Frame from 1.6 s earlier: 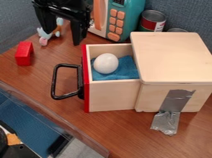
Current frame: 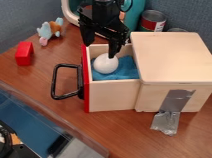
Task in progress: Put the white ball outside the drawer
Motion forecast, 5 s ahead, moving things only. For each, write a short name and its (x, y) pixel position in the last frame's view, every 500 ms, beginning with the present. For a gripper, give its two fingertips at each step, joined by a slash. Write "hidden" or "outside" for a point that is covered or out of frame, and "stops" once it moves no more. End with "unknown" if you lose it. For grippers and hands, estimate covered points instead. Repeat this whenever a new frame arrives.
white egg-shaped ball: (106, 63) (106, 64) (105, 64) (105, 65) (105, 64) (105, 61) (108, 44) (95, 17) (76, 13) (75, 27) (78, 37)
black robot gripper: (88, 45)/(111, 57) (91, 49)/(114, 62) (94, 53)/(116, 66) (97, 56)/(119, 70) (95, 62)/(113, 73) (95, 58)/(114, 70) (98, 43)/(119, 53) (84, 16)/(106, 24) (65, 12)/(86, 16) (64, 24)/(84, 28) (66, 32)/(86, 37)

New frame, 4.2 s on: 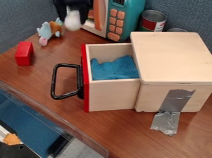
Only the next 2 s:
white egg-shaped ball: (73, 20) (76, 31) (79, 41) (79, 45) (79, 45)
black robot gripper: (63, 20)/(83, 23) (65, 27)/(85, 32) (66, 35)/(87, 40) (66, 27)/(88, 33) (57, 18)/(79, 27)

